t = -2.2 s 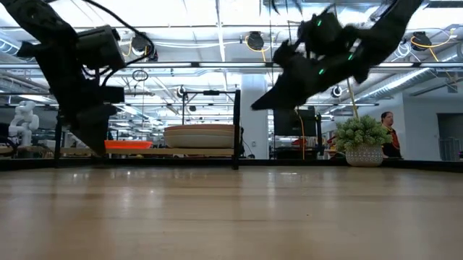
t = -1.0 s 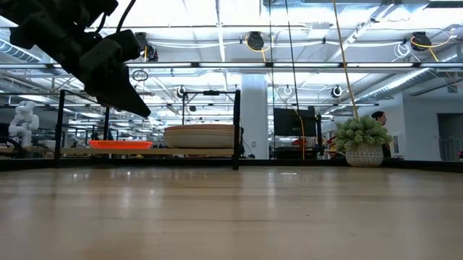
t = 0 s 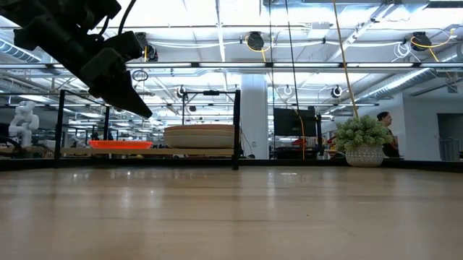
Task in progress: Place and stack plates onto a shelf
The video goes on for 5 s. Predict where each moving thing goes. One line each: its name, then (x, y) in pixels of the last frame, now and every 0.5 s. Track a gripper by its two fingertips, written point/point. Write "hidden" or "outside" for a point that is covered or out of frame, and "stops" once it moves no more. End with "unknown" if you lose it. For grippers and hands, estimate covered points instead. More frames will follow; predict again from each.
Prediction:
translucent orange plate: hidden hidden hidden (394, 98) (285, 40) (248, 39) (236, 43) (224, 47) (220, 50) (209, 48) (206, 52)
robot's left gripper: (151, 115)/(151, 114) (151, 115)/(151, 115) (150, 116)/(150, 115) (157, 101)/(156, 100) (177, 36)/(170, 32) (171, 25)/(156, 27) (165, 41)/(151, 43) (168, 60)/(159, 63) (165, 55)/(161, 56) (157, 49)/(156, 49) (155, 52)/(154, 52)
robot's right gripper: outside outside outside outside (328, 14)/(328, 14) (289, 2)/(289, 2) (272, 16)/(272, 16) (269, 9)/(269, 9) (269, 10)/(269, 10) outside/(246, 3) outside/(223, 7)

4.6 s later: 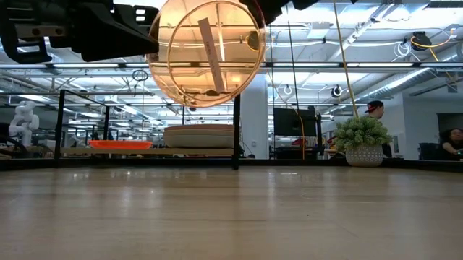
translucent orange plate: (206, 47) (206, 53) (191, 54) (176, 56) (157, 70) (138, 94) (130, 107) (124, 121) (119, 134) (120, 141) (120, 144)
robot's left gripper: (155, 48)/(154, 48) (159, 52)/(158, 52) (154, 39)/(154, 39) (159, 37)/(158, 37) (153, 63)/(153, 63) (136, 86)/(136, 86) (126, 104)/(126, 105) (120, 124)/(120, 124) (117, 127)/(117, 128) (126, 123)/(129, 126) (141, 112)/(145, 112)
robot's right gripper: outside/(241, 0) outside/(227, 10) outside/(269, 1) outside/(277, 11) outside/(278, 13) outside/(278, 13) outside/(277, 12) outside/(277, 12) outside/(277, 12) (288, 3)/(278, 16) (288, 12)/(276, 21)

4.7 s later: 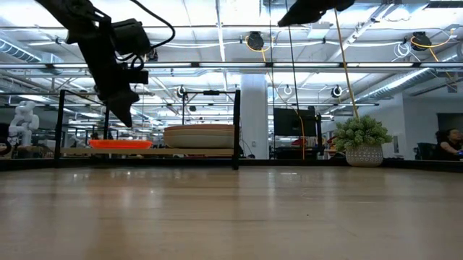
robot's left gripper: (127, 123)/(130, 126) (152, 86)/(154, 84) (147, 49)/(146, 49) (134, 68)/(134, 68) (121, 86)/(121, 86) (108, 83)/(108, 83) (101, 73)/(101, 73) stops
robot's right gripper: (290, 15)/(278, 25) (281, 4)/(271, 13) (297, 14)/(296, 15) (327, 43)/(327, 43) (341, 79)/(341, 79) (348, 89)/(348, 89) (350, 93)/(350, 93) (345, 80)/(345, 80) (344, 79)/(344, 79) (356, 73)/(356, 73) (360, 78)/(360, 78)

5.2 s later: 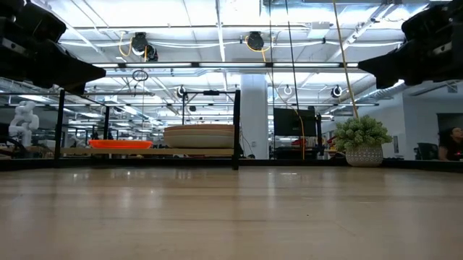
robot's left gripper: (103, 75)/(102, 75) (103, 75)/(102, 75) (103, 75)/(102, 74) (102, 70)/(101, 70) (103, 53)/(103, 53) (104, 59)/(104, 59) (101, 59)/(101, 59) stops
robot's right gripper: (360, 77)/(360, 77) (368, 79)/(368, 79) (369, 70)/(369, 70) stops

